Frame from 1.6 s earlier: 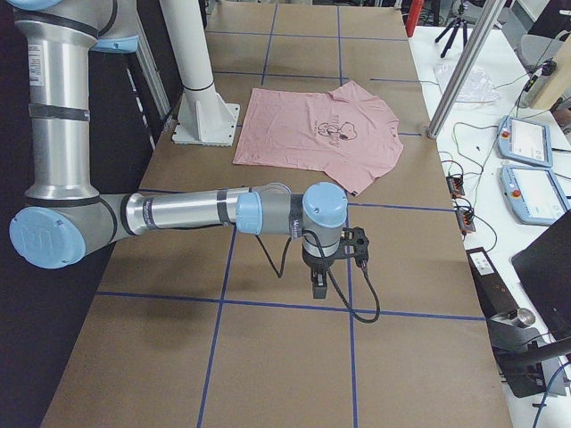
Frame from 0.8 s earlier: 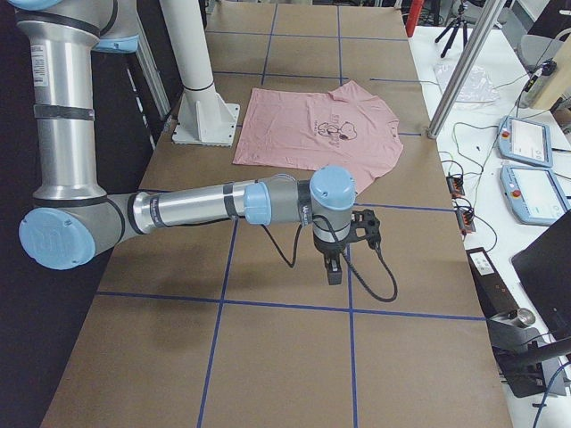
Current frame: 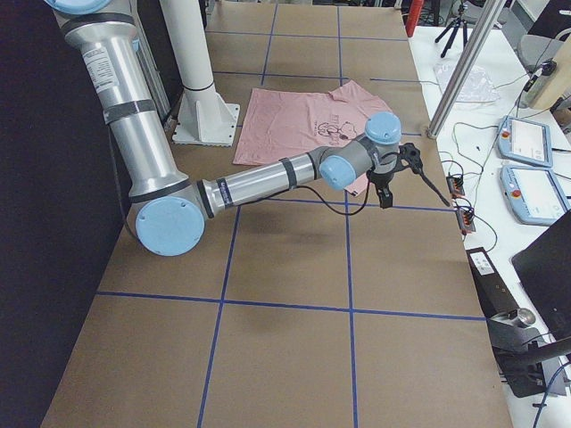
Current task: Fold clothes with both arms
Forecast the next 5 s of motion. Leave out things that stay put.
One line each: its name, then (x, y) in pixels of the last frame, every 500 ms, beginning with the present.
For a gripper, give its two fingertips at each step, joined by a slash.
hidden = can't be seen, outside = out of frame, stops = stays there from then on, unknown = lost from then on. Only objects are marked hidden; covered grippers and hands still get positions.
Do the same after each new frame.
robot's left gripper: (359, 3)/(350, 9) (363, 30)/(356, 37) (363, 36)/(358, 44) (363, 37)/(359, 45) (363, 37)/(358, 45) (363, 37)/(358, 45) (363, 37)/(358, 45) (362, 37)/(357, 45) (362, 36)/(358, 44) (362, 40)/(358, 47) (352, 63)/(352, 71)
robot's right gripper: (373, 181)/(382, 205) (367, 166)/(373, 187) (354, 179)/(357, 198) (352, 185)/(355, 203) (354, 185)/(356, 200) (355, 185)/(357, 193) (359, 172)/(359, 172) (363, 140)/(363, 140) (369, 135)/(369, 136) (366, 127)/(367, 136) (348, 121)/(349, 137)

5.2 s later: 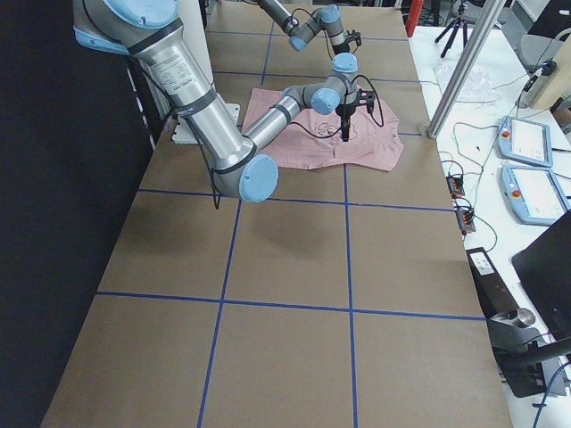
robot's left gripper: (349, 72)/(349, 80) (347, 79)/(348, 88) (348, 82)/(348, 89) (349, 85)/(349, 88) (348, 84)/(348, 84) (352, 99)/(352, 99) (354, 110)/(355, 111) (349, 101)/(353, 108) (325, 83)/(327, 89) (313, 72)/(315, 78) (312, 71)/(313, 78)
robot's right gripper: (345, 125)/(345, 141) (343, 129)/(344, 145) (343, 128)/(344, 145) (342, 131)/(343, 148) (342, 134)/(343, 151) (341, 134)/(342, 151) (338, 135)/(338, 152) (334, 134)/(334, 151) (296, 135)/(293, 151) (254, 140)/(248, 156) (245, 147)/(239, 163)

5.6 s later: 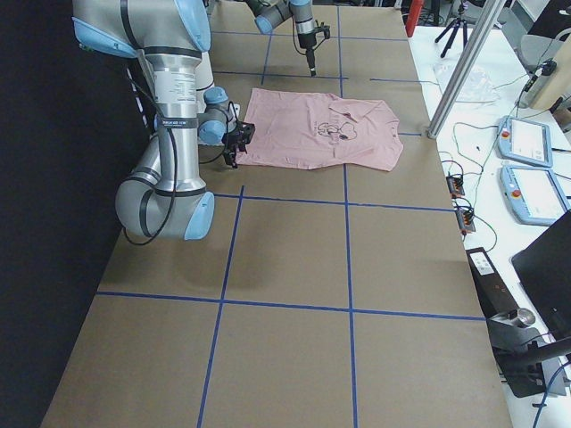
robot's left gripper: (312, 71)/(313, 78) (312, 71)/(313, 78) (312, 71)/(313, 78) (302, 73)/(304, 81) (268, 83)/(270, 91) (261, 85)/(263, 94) (259, 87)/(262, 96) (257, 88)/(259, 97) (256, 92)/(257, 95) (256, 92)/(256, 92) (254, 83)/(254, 83)
robot's right gripper: (242, 152)/(236, 168) (240, 155)/(236, 166) (238, 160)/(237, 160) (241, 154)/(241, 155) (242, 151)/(241, 152) (241, 150)/(241, 151) (242, 148)/(241, 149) (241, 148)/(241, 148) (241, 148)/(241, 148) (241, 148)/(241, 148) (235, 141)/(235, 142)

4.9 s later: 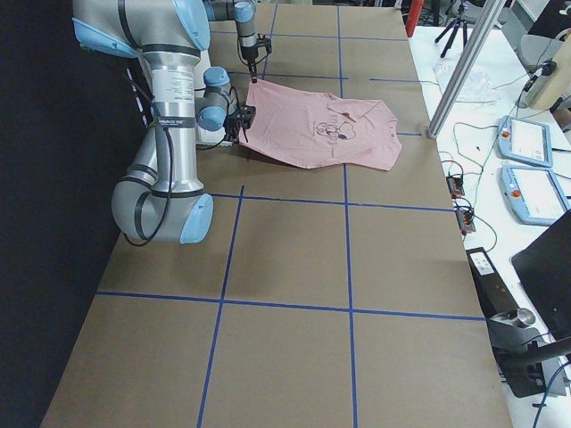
pink Snoopy T-shirt: (318, 128) (305, 128) (295, 129) (306, 131) (315, 133) (322, 133) (330, 134) stops
robot's left gripper: (254, 84)/(254, 84) (248, 77)/(248, 77) (235, 73)/(235, 73) (249, 72)/(249, 72) (287, 68)/(287, 68) (322, 79)/(322, 79) (346, 83)/(346, 83) (351, 86)/(351, 86) (354, 91)/(354, 91) stops
robot's right gripper: (237, 142)/(237, 143) (219, 135)/(219, 135) (215, 130)/(215, 131) (249, 131)/(249, 132) (292, 137)/(292, 137) (325, 138)/(325, 139) (349, 151)/(349, 152) (359, 158)/(359, 158) (366, 162)/(366, 163) (368, 158)/(368, 159) (365, 148)/(364, 160)

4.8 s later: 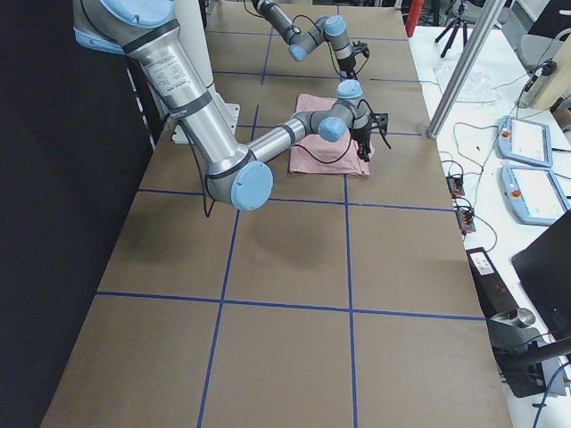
pink Snoopy T-shirt: (333, 136) (333, 136) (333, 136) (333, 136) (333, 136) (317, 141) (300, 147) (286, 150) (278, 151) stops
robot's left gripper: (354, 90)/(356, 94) (351, 84)/(356, 93) (349, 82)/(354, 90) (346, 83)/(351, 91) (345, 83)/(350, 91) (344, 83)/(349, 91) (342, 80)/(347, 88) (333, 85)/(337, 92) (309, 92)/(314, 100) (284, 99)/(290, 109) (278, 102)/(284, 113)
robot's right gripper: (368, 155)/(367, 160) (349, 144)/(346, 162) (310, 153)/(305, 170) (297, 161)/(293, 177) (294, 169)/(293, 174) (286, 170)/(286, 171) (247, 168)/(247, 168) (212, 158)/(212, 159) (229, 137)/(224, 152) (252, 126)/(245, 145) (257, 125)/(251, 144)

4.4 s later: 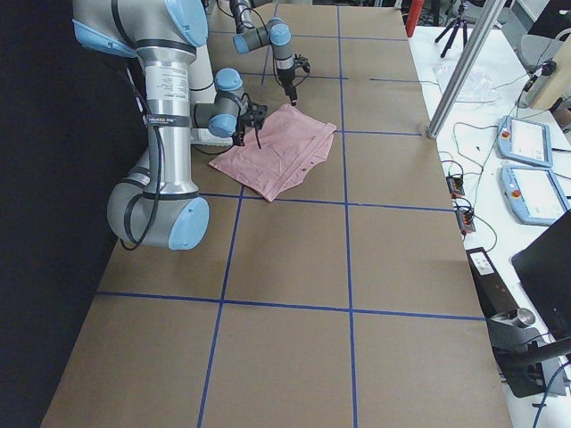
pink Snoopy T-shirt: (278, 151) (278, 151) (278, 151) (279, 150) (279, 149) (291, 144) (305, 138) (317, 134) (327, 133) stops
robot's left gripper: (288, 97)/(293, 107) (278, 102)/(284, 112) (279, 104)/(284, 113) (282, 105)/(286, 112) (288, 108)/(288, 108) (308, 101)/(308, 101) (338, 102)/(338, 102) (359, 108)/(360, 108) (371, 110)/(371, 110) (375, 106)/(376, 107) (365, 93)/(370, 100)
robot's right gripper: (249, 127)/(242, 145) (257, 126)/(250, 145) (258, 125)/(251, 144) (258, 125)/(252, 144) (258, 126)/(252, 145) (258, 126)/(252, 145) (259, 126)/(252, 145) (260, 126)/(254, 145) (262, 126)/(255, 145) (265, 127)/(258, 146) (268, 127)/(261, 146)

